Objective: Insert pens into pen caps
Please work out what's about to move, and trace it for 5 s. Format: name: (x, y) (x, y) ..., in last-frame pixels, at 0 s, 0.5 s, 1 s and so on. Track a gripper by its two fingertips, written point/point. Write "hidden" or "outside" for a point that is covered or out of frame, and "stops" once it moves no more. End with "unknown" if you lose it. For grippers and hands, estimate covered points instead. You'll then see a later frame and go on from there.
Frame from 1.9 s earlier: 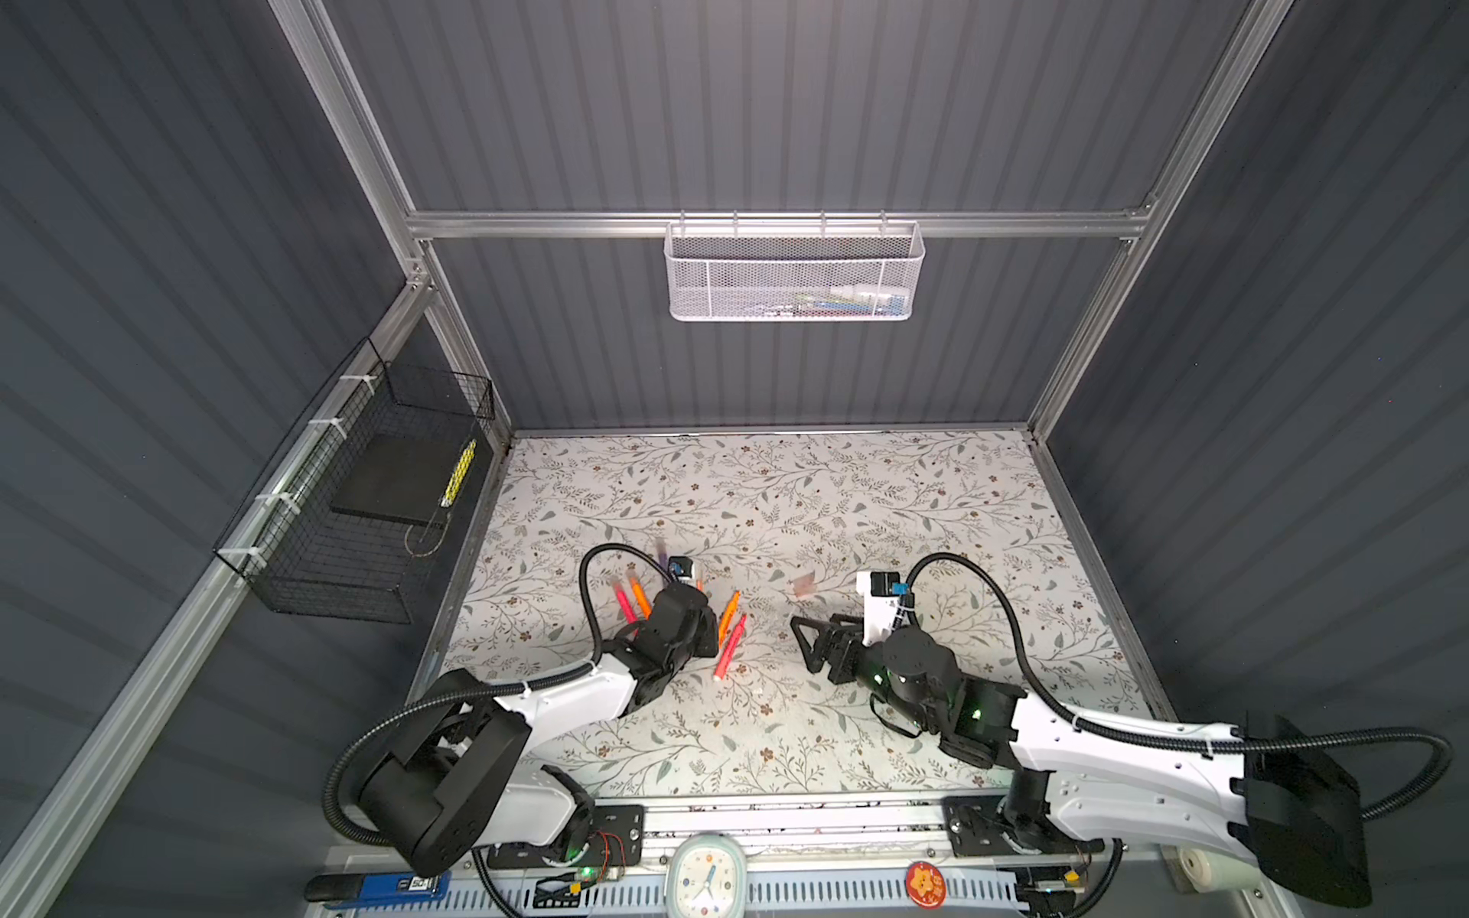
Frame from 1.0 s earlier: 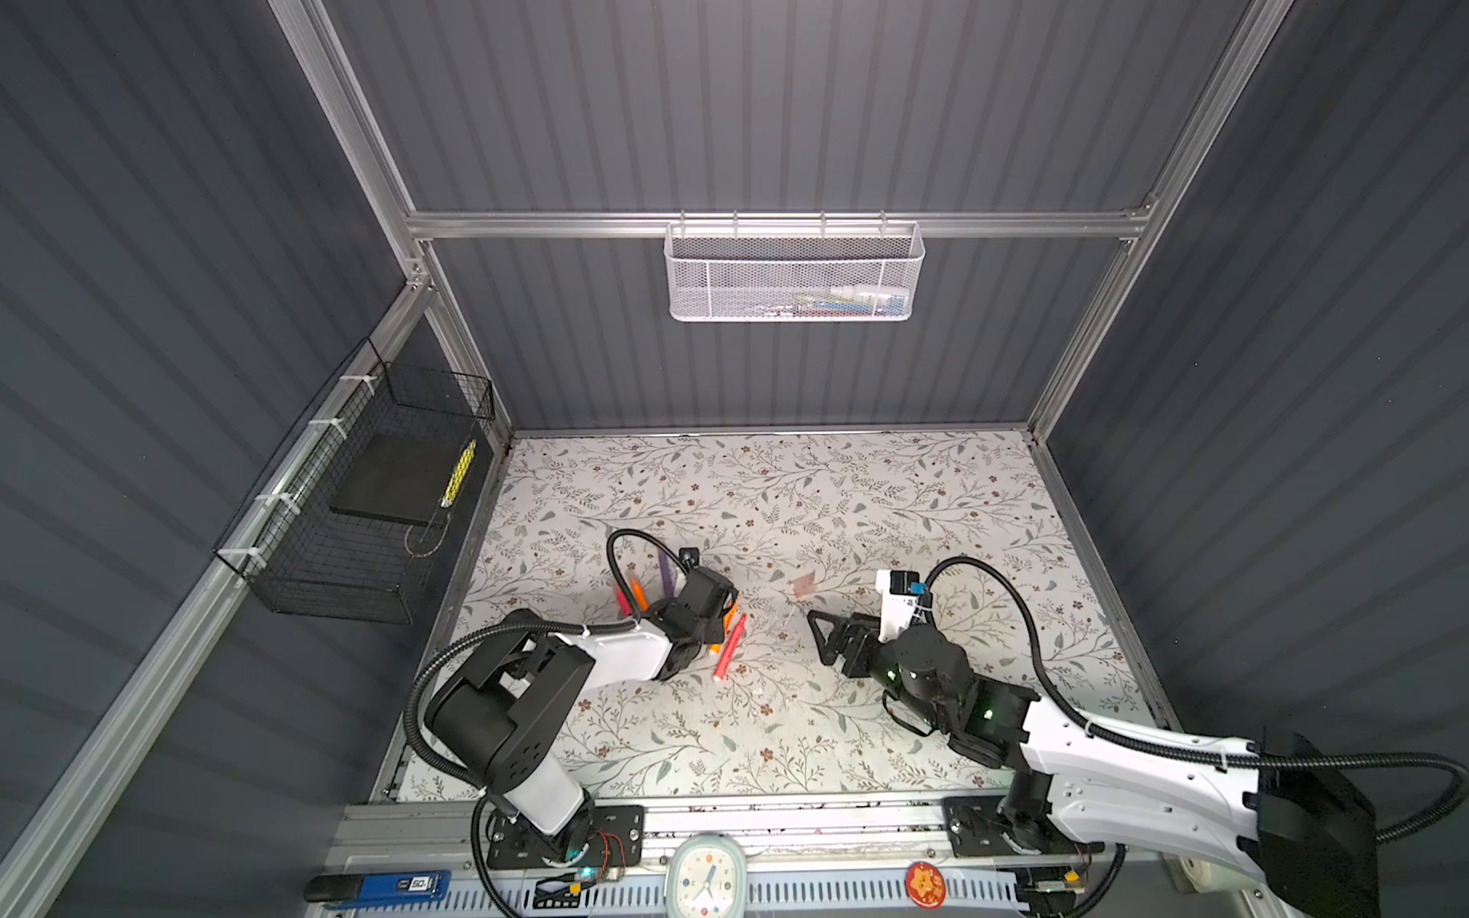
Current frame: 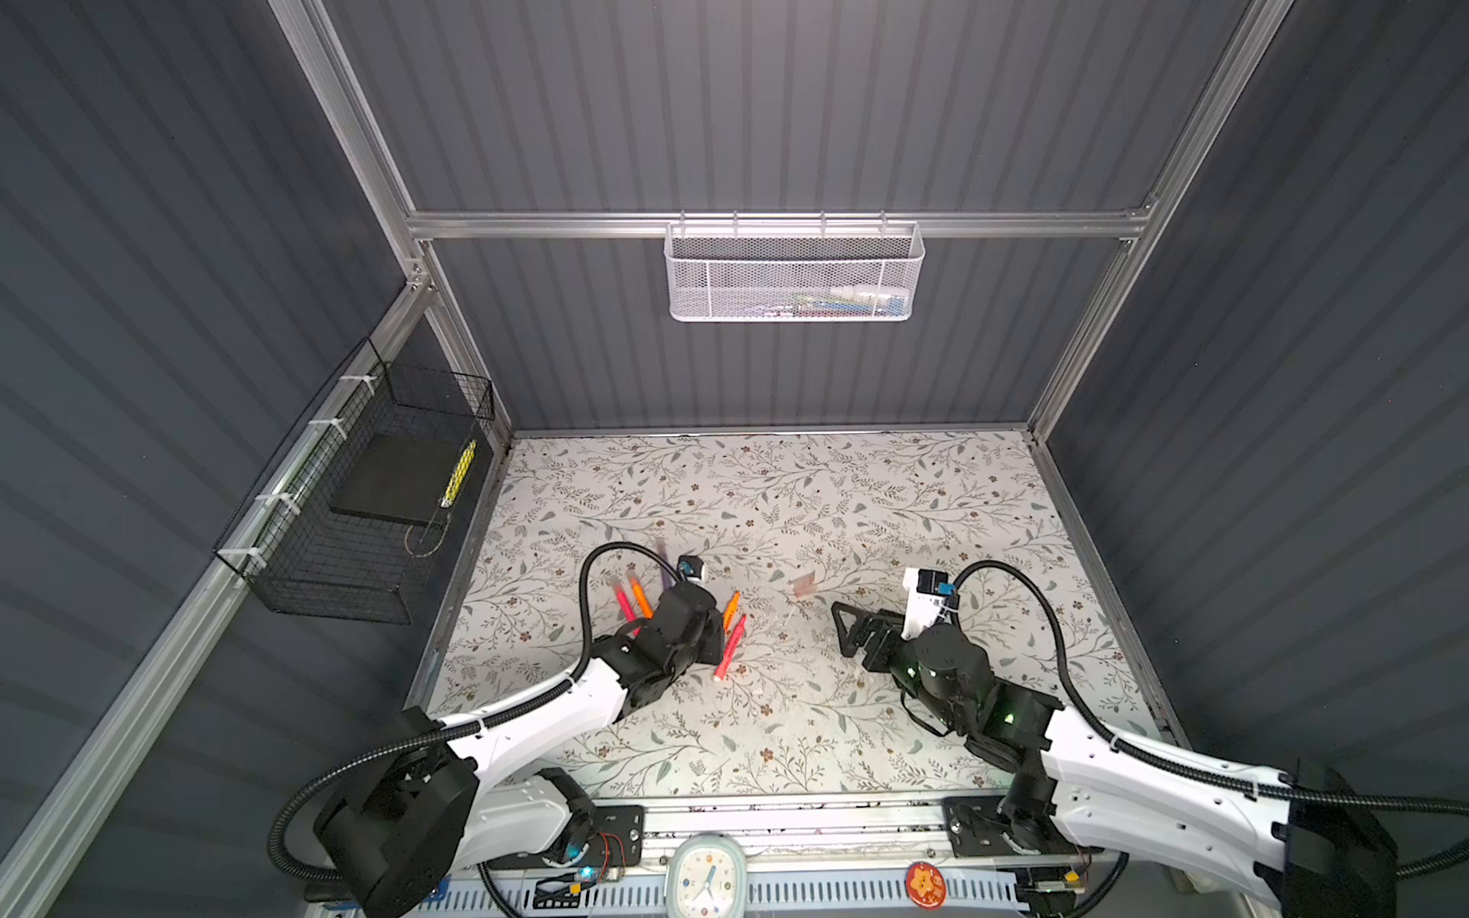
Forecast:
orange pen: (725, 622) hidden hidden hidden (724, 594) (746, 612) (759, 621) stops
left gripper: (707, 631)/(723, 640) (714, 627)/(732, 636) (720, 624)/(737, 633) (721, 621)/(735, 627) (716, 611)/(730, 616) (735, 623)/(748, 628) (748, 629)/(760, 635) stops
right gripper: (833, 604)/(845, 654) (832, 605)/(845, 656) (832, 607)/(845, 657) (830, 608)/(844, 658) (806, 608)/(824, 657) (769, 606)/(792, 656) (757, 598)/(780, 645) (756, 593)/(776, 639) (757, 592)/(776, 638) (750, 598)/(770, 640) (746, 599)/(767, 640)

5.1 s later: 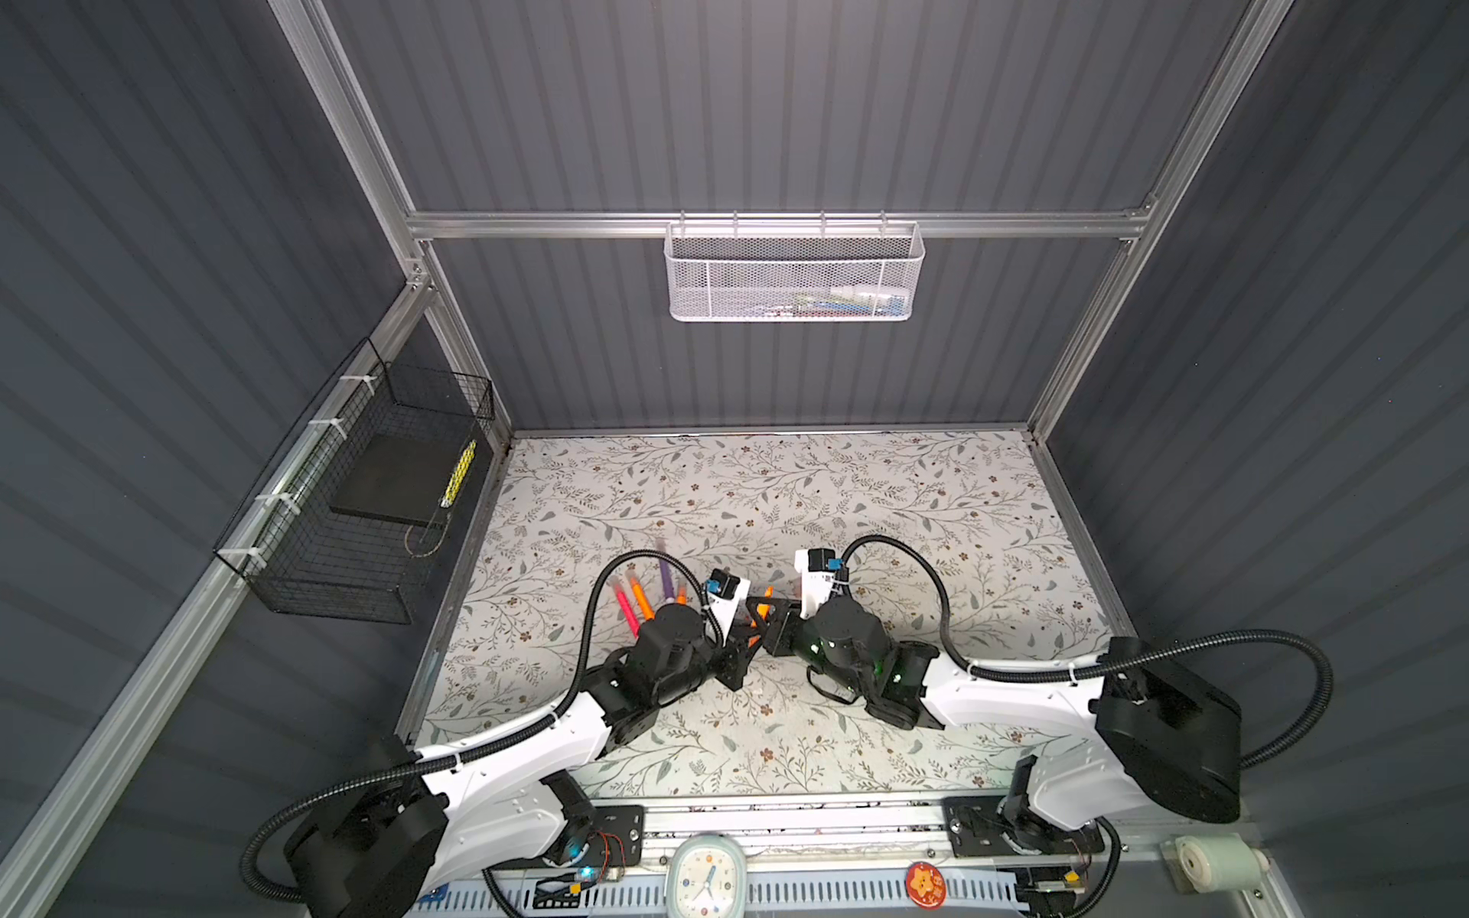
orange pen: (760, 620) (731, 614) (725, 611) (725, 610) (725, 610) (725, 610) (725, 610) (732, 613) (750, 618) (768, 623) (777, 627)
translucent orange cap: hidden (801, 590) (801, 590) hidden hidden hidden hidden hidden hidden hidden (804, 549)
left gripper: (751, 629)/(762, 636) (724, 621)/(739, 626) (718, 618)/(734, 622) (718, 617)/(734, 622) (718, 617)/(734, 622) (718, 617)/(734, 622) (718, 617)/(734, 622) (726, 619)/(742, 624) (744, 624)/(761, 631) (763, 628)/(780, 637) (772, 631)/(791, 640)
right gripper: (746, 599)/(767, 640) (792, 593)/(807, 635) (805, 581)/(806, 611) (803, 581)/(803, 607) (800, 583)/(802, 609) (798, 584)/(800, 608) (796, 585)/(799, 604) (798, 581)/(801, 597) (802, 565)/(805, 579) (806, 549)/(810, 561) (802, 544)/(806, 555)

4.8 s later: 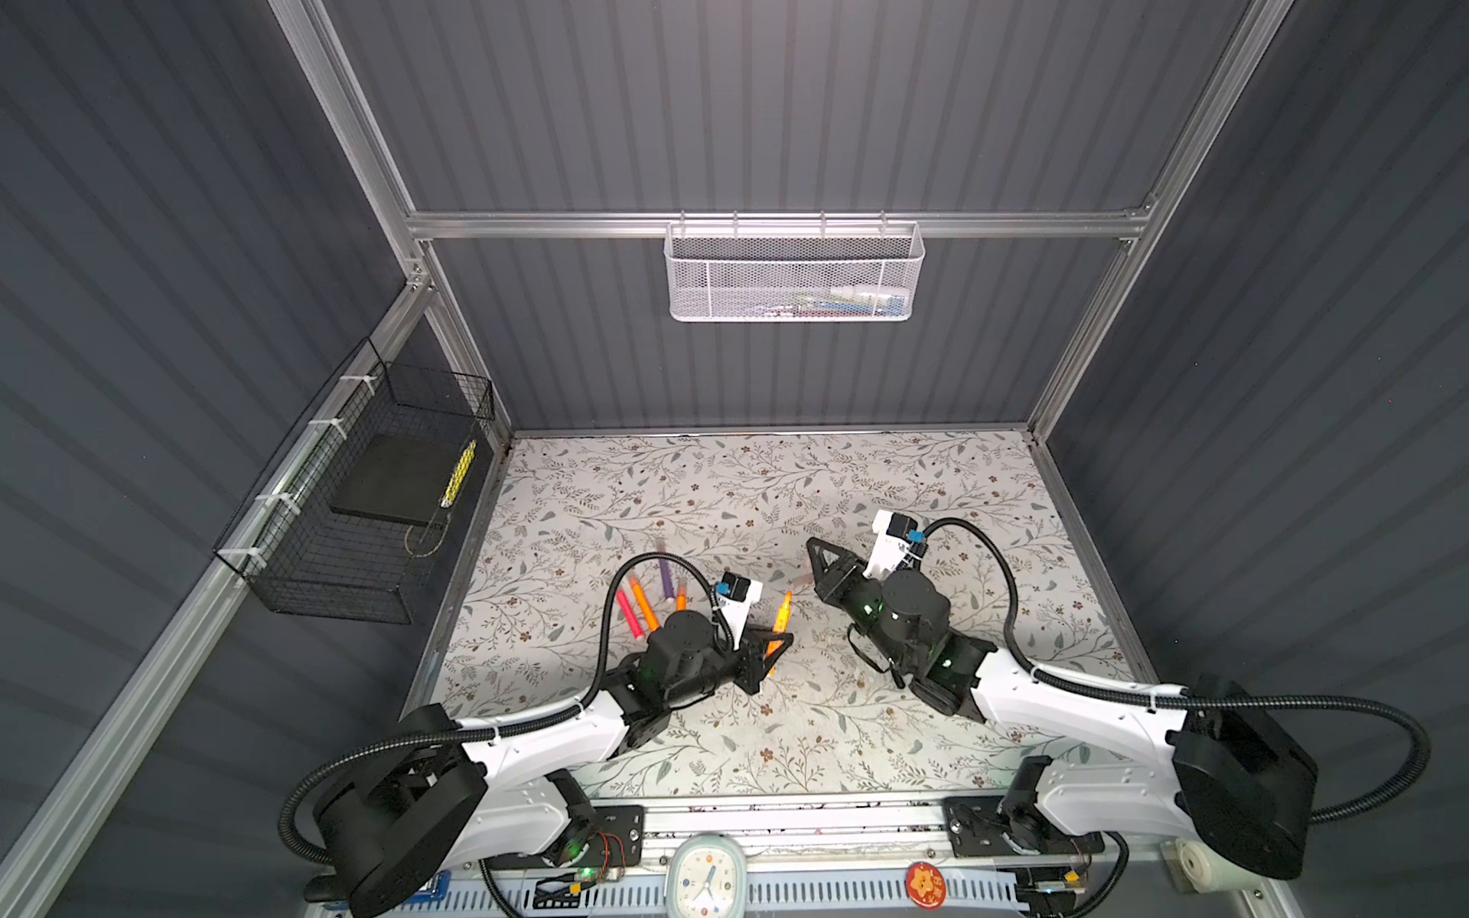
orange pen: (778, 627) (775, 627) (773, 626) (770, 624) (768, 625) (764, 629) (755, 629) (751, 627) (748, 622) (740, 598) (720, 601)
translucent orange cap: (810, 544) (795, 557) (782, 569) (778, 578) (777, 584) (774, 588) (769, 590) (762, 585) (760, 583) (747, 564) (725, 573)
left gripper: (774, 631)/(792, 640) (771, 630)/(789, 639) (767, 629)/(785, 637) (764, 629)/(783, 636) (764, 629)/(782, 636) (762, 629)/(780, 638) (753, 627)/(771, 636) (748, 622)/(767, 631) (744, 616)/(764, 625) (733, 600)/(754, 607) (713, 614)/(729, 619)
right gripper: (808, 539)/(813, 551) (792, 551)/(795, 562) (780, 561)/(782, 573) (775, 570)/(778, 580) (773, 576)/(777, 586) (771, 578)/(774, 588) (767, 576)/(769, 588) (762, 574)/(764, 585) (760, 569)/(762, 583) (794, 595)/(773, 609) (859, 603)/(821, 606)

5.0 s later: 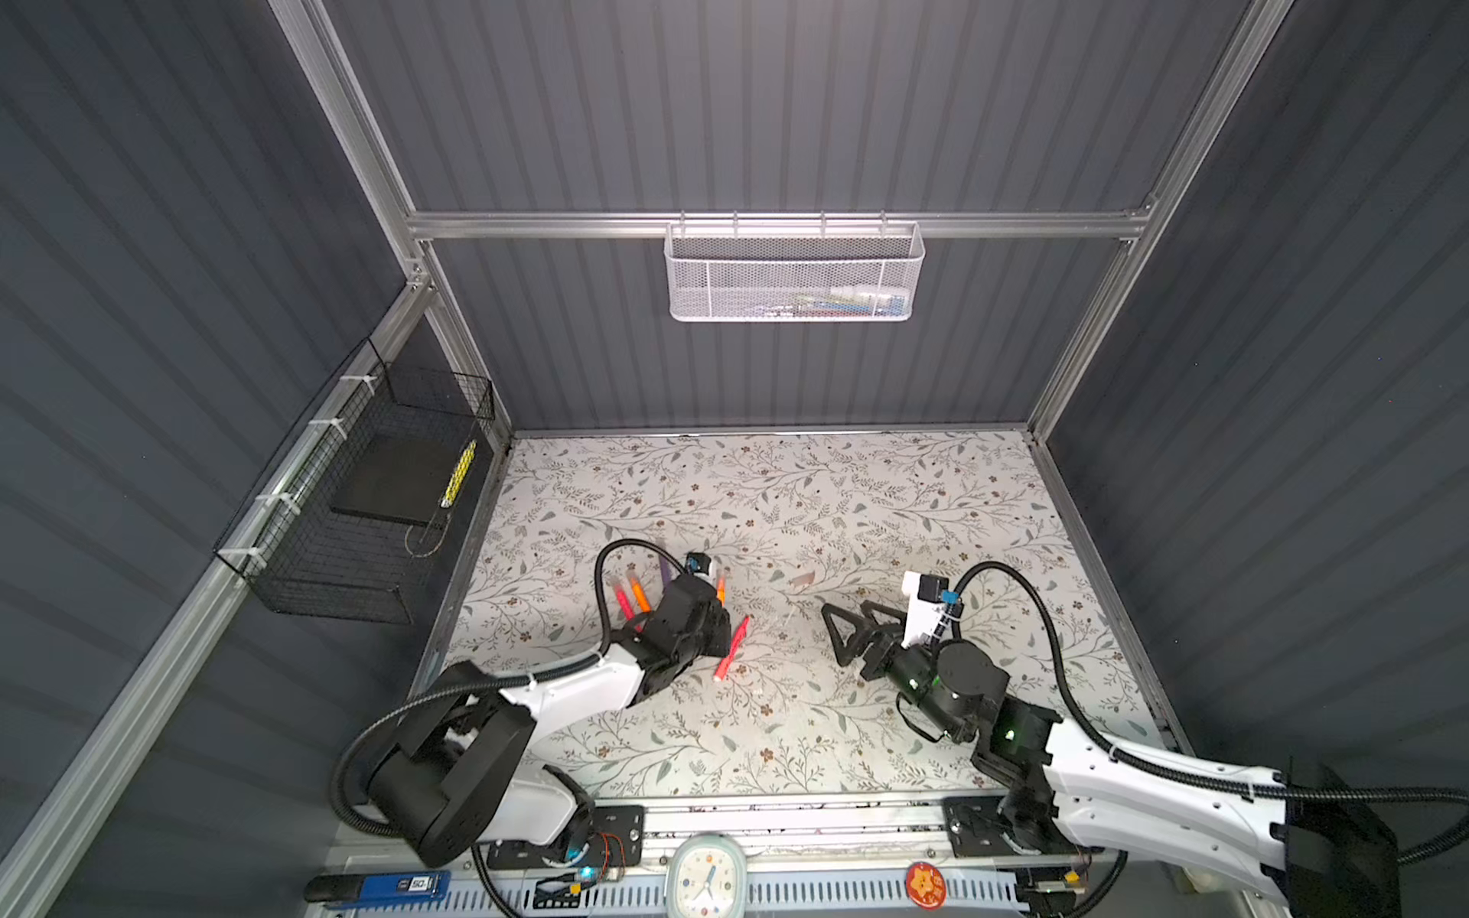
left gripper: (712, 615)/(728, 620) (710, 615)/(728, 623) (714, 624)/(733, 634) (721, 638)/(741, 649) (724, 645)/(745, 657) (725, 649)/(746, 661) (718, 640)/(735, 650) (723, 642)/(738, 651) (730, 644)/(743, 652) (738, 639)/(750, 645) (742, 633)/(754, 639)
right gripper: (863, 604)/(824, 606) (842, 605)/(841, 644) (837, 604)/(849, 653) (839, 600)/(851, 649) (843, 601)/(855, 649) (847, 604)/(861, 652) (847, 604)/(861, 652) (847, 605)/(861, 655) (847, 606)/(861, 656) (840, 607)/(855, 657) (814, 611)/(833, 661)

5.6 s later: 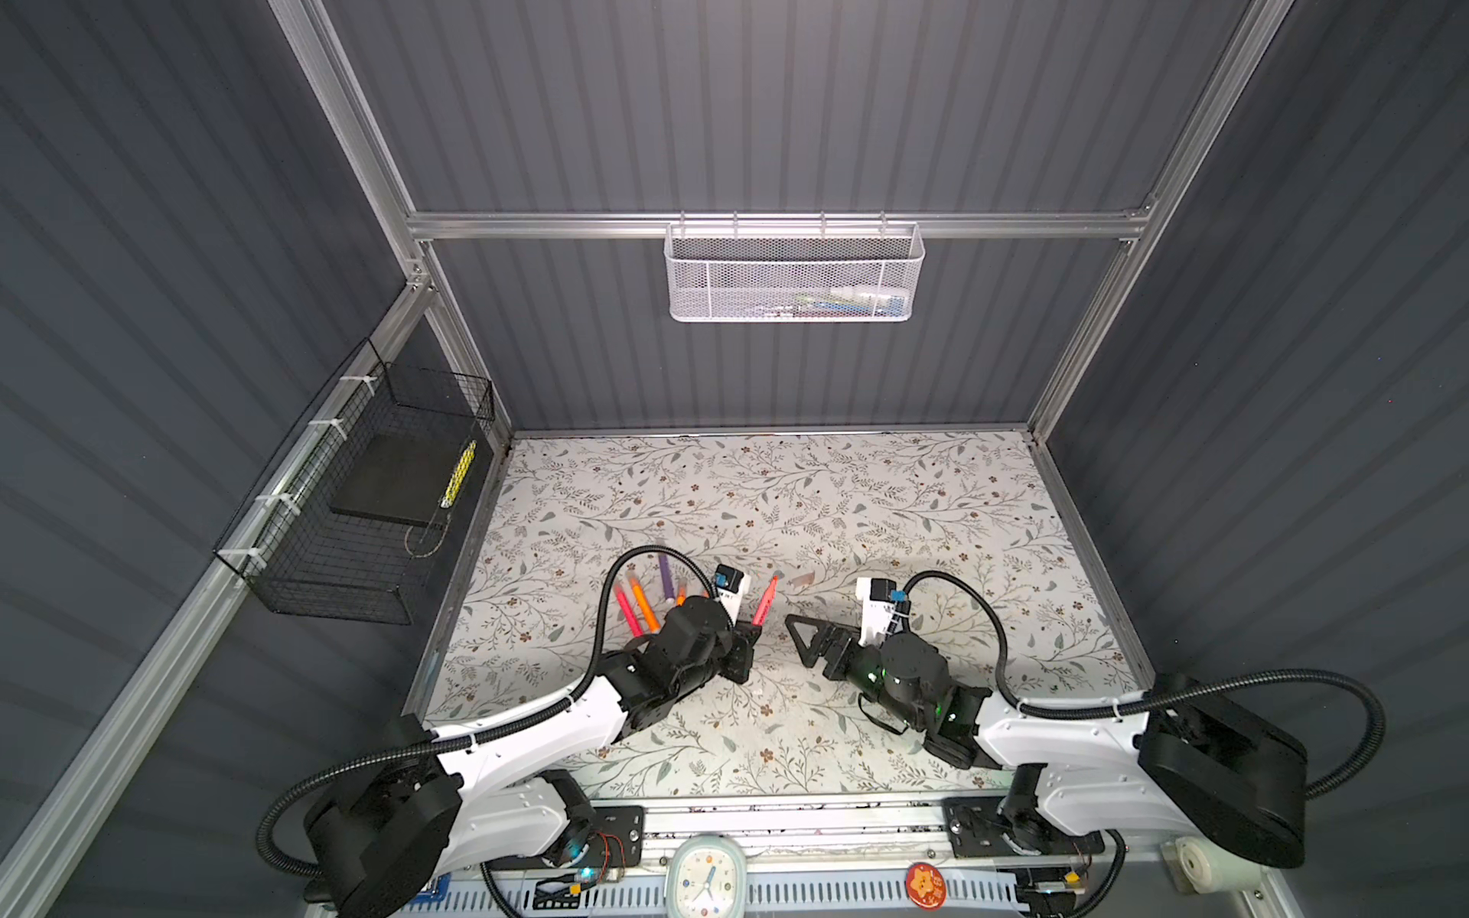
pink pen: (760, 610) (774, 615) (780, 615) (776, 617) (764, 616) (739, 607) (714, 598) stops
left gripper: (746, 627)/(760, 631) (758, 631)/(770, 639) (762, 631)/(773, 640) (762, 633)/(774, 640) (751, 630)/(763, 638) (729, 620)/(744, 625) (707, 610)/(725, 613) stops
right gripper: (785, 615)/(808, 666) (771, 605)/(790, 653) (763, 596)/(783, 642) (766, 596)/(785, 640) (771, 598)/(789, 641) (789, 591)/(804, 636) (807, 584)/(819, 632) (815, 565)/(817, 597) (790, 555)/(790, 585) (792, 569)/(792, 594) (795, 579)/(797, 604)

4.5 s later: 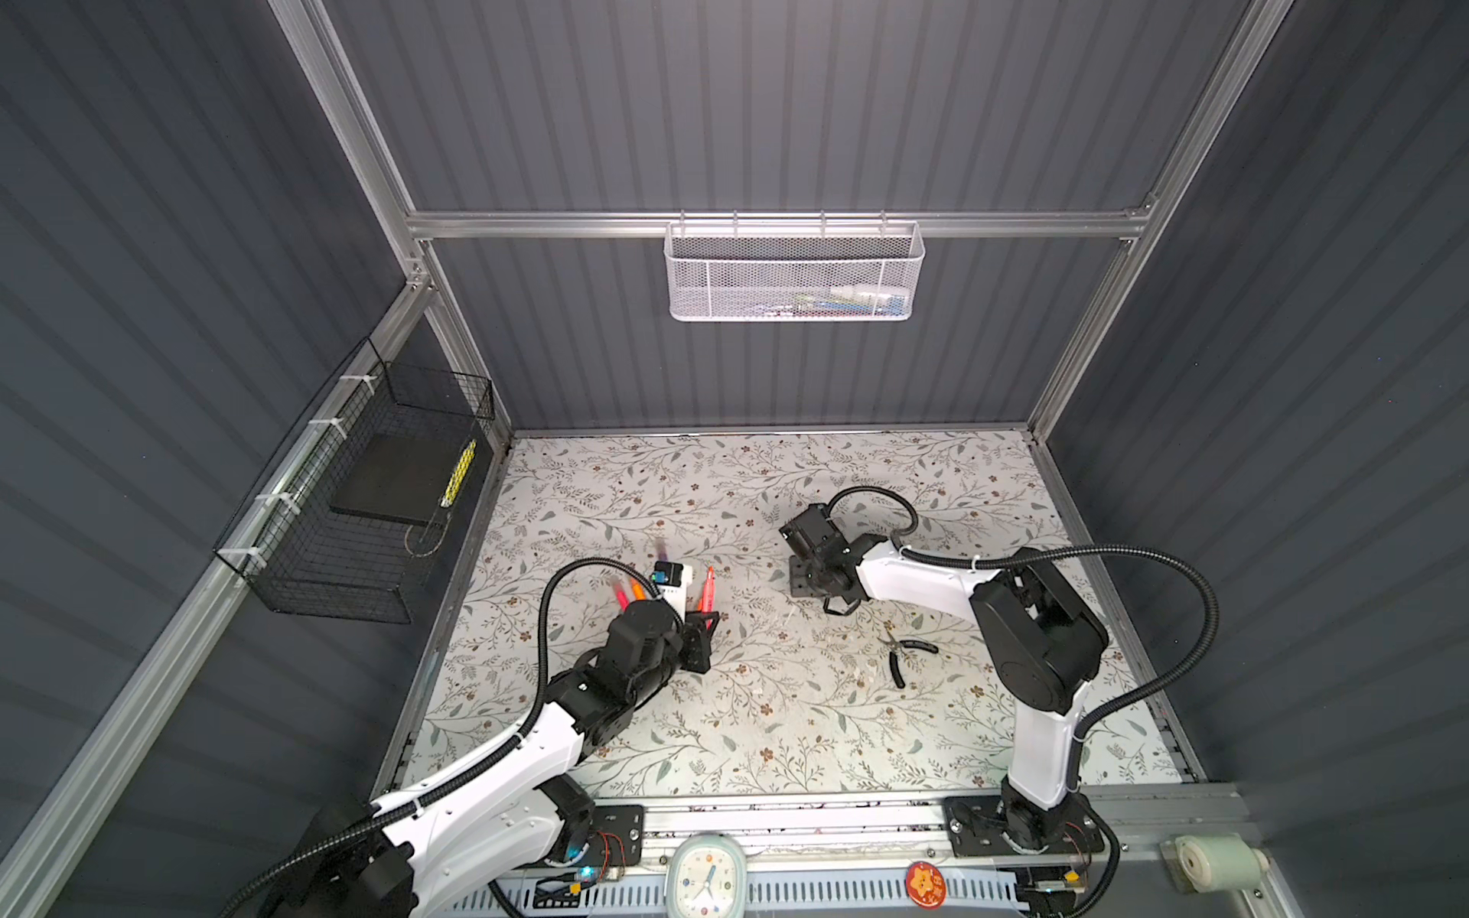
pink pen: (705, 601) (707, 601) (707, 602) (709, 604) (709, 604) (712, 604) (716, 606) (735, 606) (767, 612) stops
left gripper: (698, 613)/(716, 615) (700, 615)/(718, 617) (701, 615)/(719, 617) (702, 615)/(721, 617) (702, 615)/(721, 617) (705, 615)/(723, 617) (709, 617)/(725, 620) (729, 617)/(745, 621) (760, 621)/(776, 627) stops
right gripper: (792, 569)/(792, 594) (795, 579)/(797, 604) (790, 573)/(792, 593) (789, 571)/(791, 587) (785, 571)/(787, 585) (785, 571)/(787, 585) (801, 567)/(803, 581) (813, 544)/(813, 558) (793, 538)/(793, 550) (788, 541)/(789, 552) (780, 549)/(782, 561)

